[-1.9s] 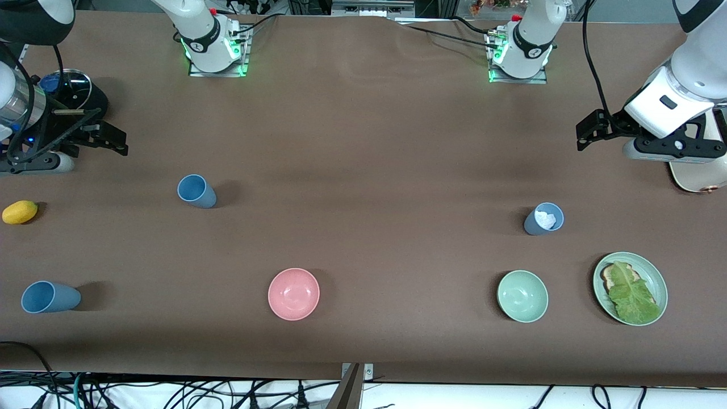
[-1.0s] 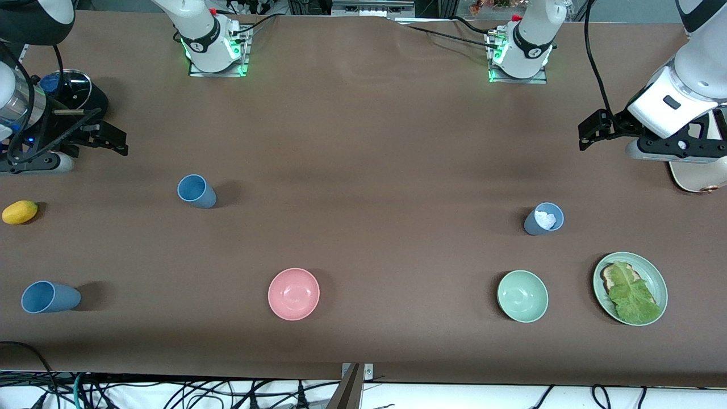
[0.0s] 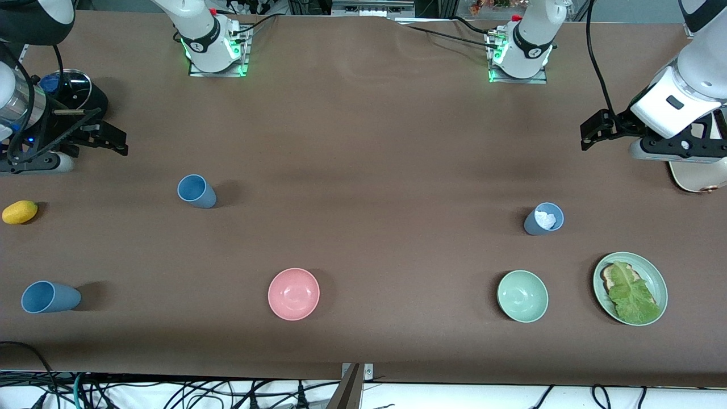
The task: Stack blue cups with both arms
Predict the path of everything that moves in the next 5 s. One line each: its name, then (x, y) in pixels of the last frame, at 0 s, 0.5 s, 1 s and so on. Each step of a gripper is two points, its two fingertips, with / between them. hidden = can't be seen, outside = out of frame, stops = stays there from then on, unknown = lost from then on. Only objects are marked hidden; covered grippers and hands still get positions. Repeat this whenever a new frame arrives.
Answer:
blue cup: (197, 191) (197, 191) (197, 191) (197, 191) (197, 191) (197, 191) (196, 191) (196, 192) (195, 193) (199, 195) (219, 196)
pale blue cup with white inside: (544, 218) (544, 218) (544, 218) (544, 218) (544, 218) (544, 218) (536, 216) (482, 206) (428, 195) (403, 196) (402, 196)
robot's left gripper: (585, 146)/(630, 149) (588, 152)/(632, 154) (574, 192)/(613, 193) (558, 217)/(594, 219) (543, 219)/(574, 224) (552, 219)/(575, 225) (551, 223)/(553, 224) (504, 215)/(506, 215) (439, 196)/(440, 196) (413, 196)/(417, 196) (417, 193)/(442, 193)
robot's right gripper: (79, 153)/(124, 152) (79, 153)/(124, 152) (83, 154)/(127, 153) (105, 172)/(145, 171) (137, 189)/(171, 189) (153, 189)/(185, 188) (160, 189)/(190, 189) (173, 190)/(185, 190) (179, 193)/(181, 193) (181, 194)/(183, 194) (201, 193)/(203, 193)

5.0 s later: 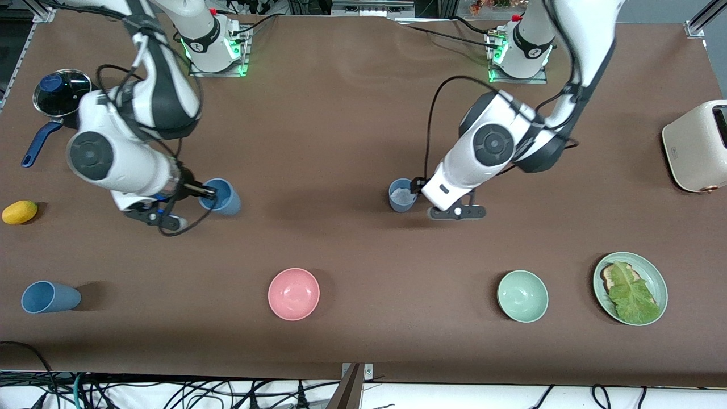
blue cup: (220, 197) (298, 187) (364, 176) (389, 179) (403, 182) (404, 183) stops
robot's left gripper: (419, 192)/(447, 192) (503, 183)/(542, 189) (576, 166)/(619, 177) (594, 159)/(639, 168) (594, 157)/(638, 164) (595, 149)/(640, 156) stops
robot's right gripper: (205, 193)/(207, 193) (288, 181)/(289, 182) (354, 166)/(355, 167) (386, 167)/(387, 168) (393, 172)/(395, 173) (394, 172)/(396, 174) (393, 174)/(395, 176) (385, 168)/(401, 185) (333, 158)/(362, 178) (266, 166)/(299, 181) (225, 167)/(261, 180)

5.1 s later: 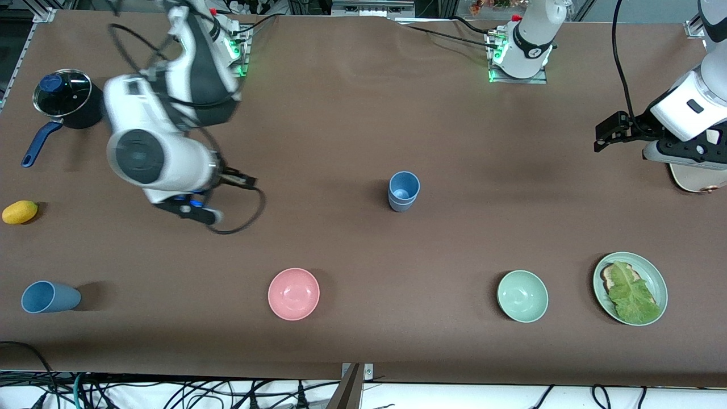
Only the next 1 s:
robot's right gripper: (206, 168)/(242, 180) (96, 153)/(137, 157) (60, 127)/(104, 132)

